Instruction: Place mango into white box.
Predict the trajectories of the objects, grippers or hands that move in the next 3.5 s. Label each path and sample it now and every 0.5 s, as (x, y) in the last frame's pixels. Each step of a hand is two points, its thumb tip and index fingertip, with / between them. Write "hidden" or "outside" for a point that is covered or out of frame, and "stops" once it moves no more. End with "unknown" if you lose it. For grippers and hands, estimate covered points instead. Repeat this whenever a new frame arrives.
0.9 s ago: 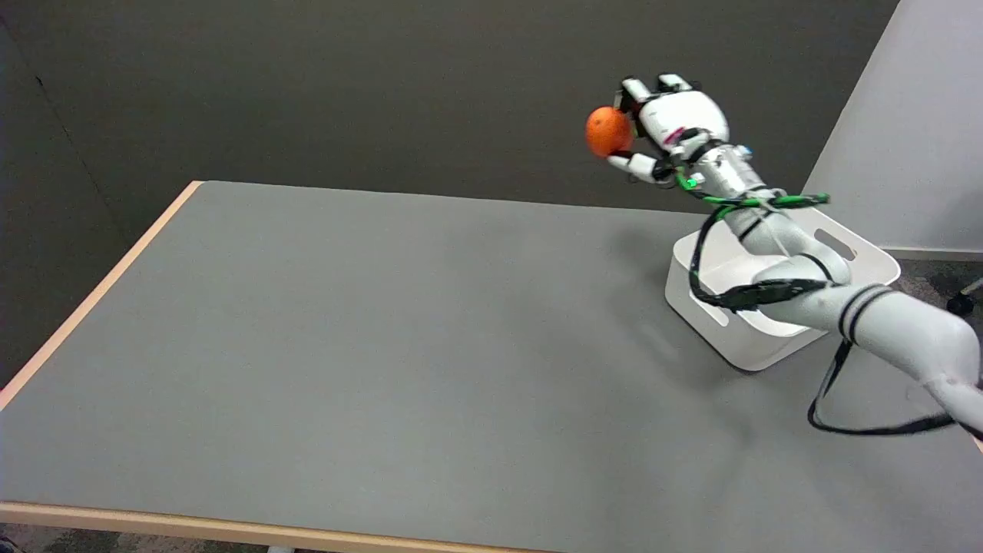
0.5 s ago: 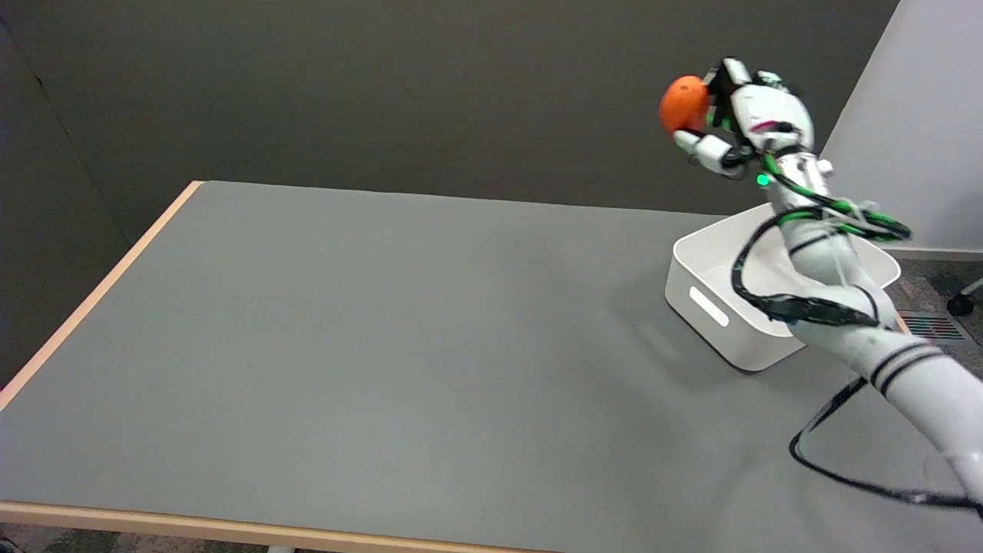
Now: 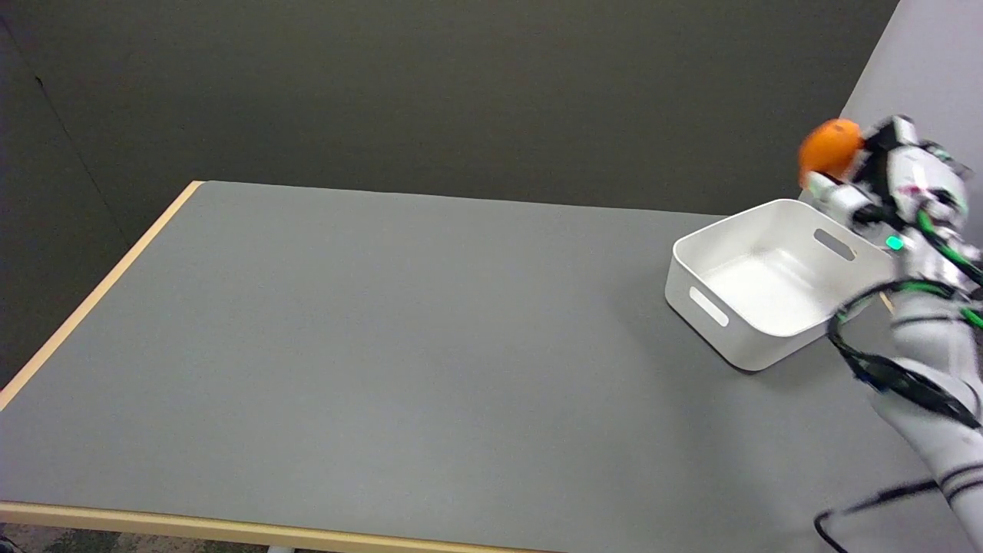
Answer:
orange mango: (829, 152) (903, 233) (803, 244) (765, 251) (782, 262) (790, 268) (785, 265) (782, 264)
five-fingered robot hand: (809, 180)/(865, 138) (886, 261)/(937, 224) (851, 261)/(870, 233) (811, 249)/(827, 204) (789, 204)/(806, 151) (737, 182)/(746, 132) (656, 186)/(656, 136) (608, 189)/(602, 138)

